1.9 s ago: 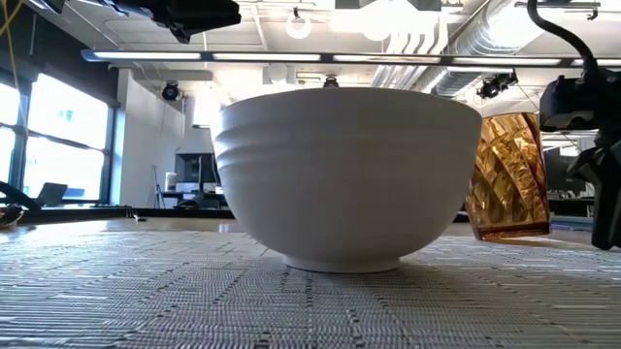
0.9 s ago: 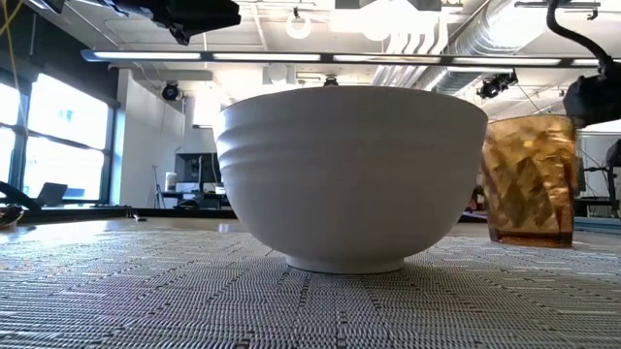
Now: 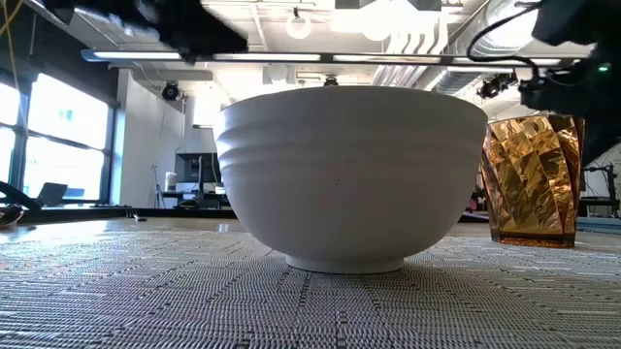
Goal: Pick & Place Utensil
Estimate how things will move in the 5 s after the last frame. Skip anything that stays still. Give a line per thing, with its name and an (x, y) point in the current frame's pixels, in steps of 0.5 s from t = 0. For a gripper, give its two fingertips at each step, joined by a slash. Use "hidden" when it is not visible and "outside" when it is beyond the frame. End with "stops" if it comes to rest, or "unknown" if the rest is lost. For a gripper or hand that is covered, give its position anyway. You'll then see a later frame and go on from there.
white bowl: (350, 175) (350, 175) (350, 175) (356, 174) (359, 173) (344, 174) (325, 176) (313, 177) stops
amber faceted cup: (533, 180) (533, 180) (533, 180) (532, 180) (528, 180) (517, 180) (508, 180) stops
grey woven placemat: (316, 287) (316, 287) (316, 287) (319, 289) (322, 290) (314, 288) (304, 285) (299, 284) stops
robot's left gripper: (247, 52)/(246, 46) (206, 143)/(206, 139) (173, 207)/(174, 207) (152, 230)/(152, 231) (136, 233)/(135, 235) (136, 227)/(135, 230) (157, 202)/(157, 204) (184, 154)/(183, 150) (186, 162)/(185, 158) (144, 208)/(146, 208) (111, 220)/(109, 220)
robot's right gripper: (556, 178)/(564, 178) (478, 137)/(489, 139) (464, 179)/(475, 179) (454, 190)/(464, 190) (452, 207)/(465, 205) (457, 213)/(468, 213) (461, 213)/(468, 213) (457, 213)/(460, 213) (457, 166)/(458, 166) (421, 42)/(421, 42) outside

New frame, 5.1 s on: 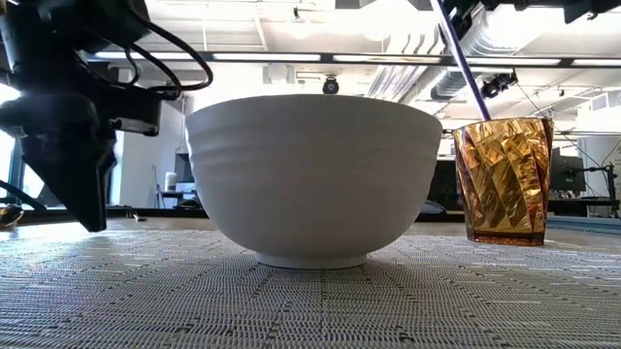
white bowl: (313, 177) (313, 177) (330, 176) stops
purple straw: (461, 60) (468, 74) (463, 97) (456, 102) stops
gold spoon with green handle: (6, 217) (6, 217) (6, 217) (6, 217) (6, 217) (7, 217) (8, 217) (16, 218) (25, 217) (70, 120) (196, 56)
robot's left gripper: (106, 221)/(102, 220) (112, 217)/(106, 215) (96, 235)/(86, 235) (48, 203)/(38, 205) outside outside outside outside/(3, 228) (24, 214)/(26, 214) (108, 114)/(109, 114) (223, 66)/(223, 65)
robot's right gripper: outside (436, 8)/(435, 10) outside outside outside outside outside outside outside outside outside/(466, 12)

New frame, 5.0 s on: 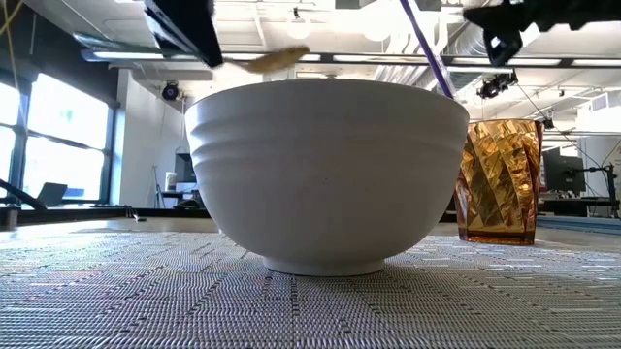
white bowl: (327, 173) (327, 173) (327, 173) (341, 173) (354, 173) stops
gold spoon with green handle: (196, 56) (278, 67) (272, 131) (274, 143) (276, 155) stops
robot's left gripper: (223, 66)/(223, 65) (292, 79)/(291, 78) (304, 138)/(304, 137) (314, 153)/(314, 152) (315, 154)/(313, 142) (237, 120)/(243, 122) (157, 152)/(174, 154) (133, 190)/(150, 190) (129, 213)/(145, 212) (133, 215)/(137, 215) (136, 221)/(139, 221)
robot's right gripper: outside/(466, 12) (486, 8)/(472, 28) (486, 8)/(472, 28) (486, 8)/(472, 28) (486, 8)/(472, 28) (487, 2)/(472, 23) outside/(471, 13) stops

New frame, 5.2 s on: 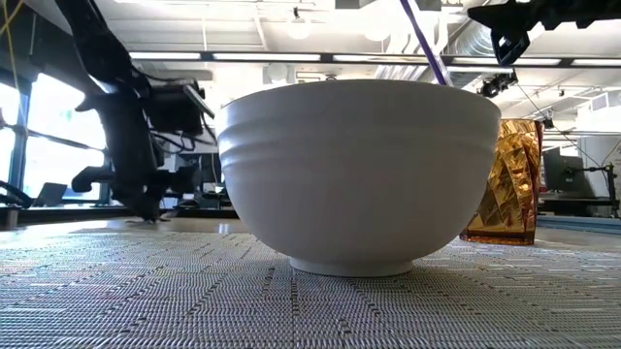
fork with green handle: (149, 217) (172, 217) (179, 220) (180, 222) (181, 222) (188, 222) (220, 178) (263, 86) (288, 50) (312, 58) (309, 79)
robot's left gripper: (152, 220)/(155, 220) (177, 209)/(180, 208) (184, 215)/(187, 214) (179, 216)/(192, 216) (186, 219)/(201, 219) (193, 224)/(194, 224) (245, 182)/(246, 182) (278, 97)/(279, 96) (317, 55)/(317, 54) (326, 66)/(325, 65) (326, 74)/(326, 72)
robot's right gripper: outside/(470, 14) outside/(470, 13) outside/(470, 13) outside/(469, 13) outside/(469, 14) outside/(469, 14) outside/(469, 16) (482, 6)/(470, 26) (479, 0)/(467, 21) (478, 3)/(466, 24) (476, 5)/(465, 26)

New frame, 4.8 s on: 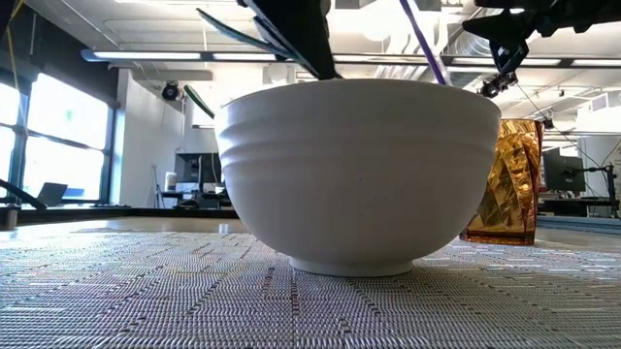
fork with green handle: (310, 64) (307, 100) (295, 129) (287, 143) (277, 154) stops
robot's left gripper: (326, 74)/(326, 73) (328, 109)/(327, 108) (323, 141)/(323, 140) (318, 153)/(317, 152) (317, 154)/(315, 150) (316, 108)/(314, 104) (283, 114)/(281, 113) (255, 82)/(254, 78) (236, 76)/(236, 71) (211, 79)/(211, 75) (183, 74)/(183, 69)
robot's right gripper: (476, 5)/(465, 26) (476, 5)/(465, 26) (476, 5)/(465, 26) (476, 5)/(465, 26) (476, 5)/(465, 26) (476, 1)/(465, 23) outside/(469, 21) (481, 5)/(468, 25) (480, 11)/(467, 30) (480, 26)/(477, 30) (490, 23)/(490, 23)

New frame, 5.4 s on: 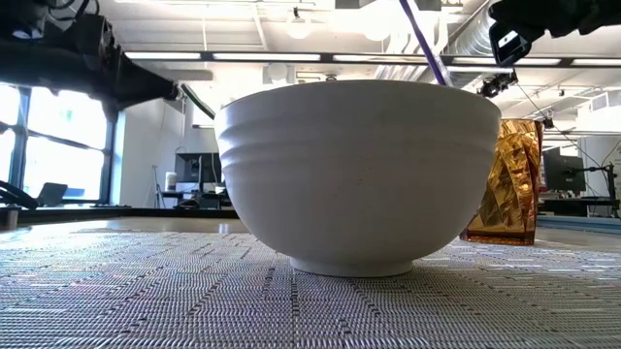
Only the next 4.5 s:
robot's left gripper: (172, 88)/(172, 83) (170, 98)/(170, 94) (162, 93)/(162, 93) (159, 89)/(159, 88) (159, 89)/(159, 89) (145, 78)/(144, 77) stops
robot's right gripper: (493, 14)/(493, 14) (491, 11)/(491, 11) (502, 19)/(501, 19) (505, 39)/(505, 40) (500, 57)/(500, 57) (488, 74)/(487, 75) (485, 82)/(484, 83) stops

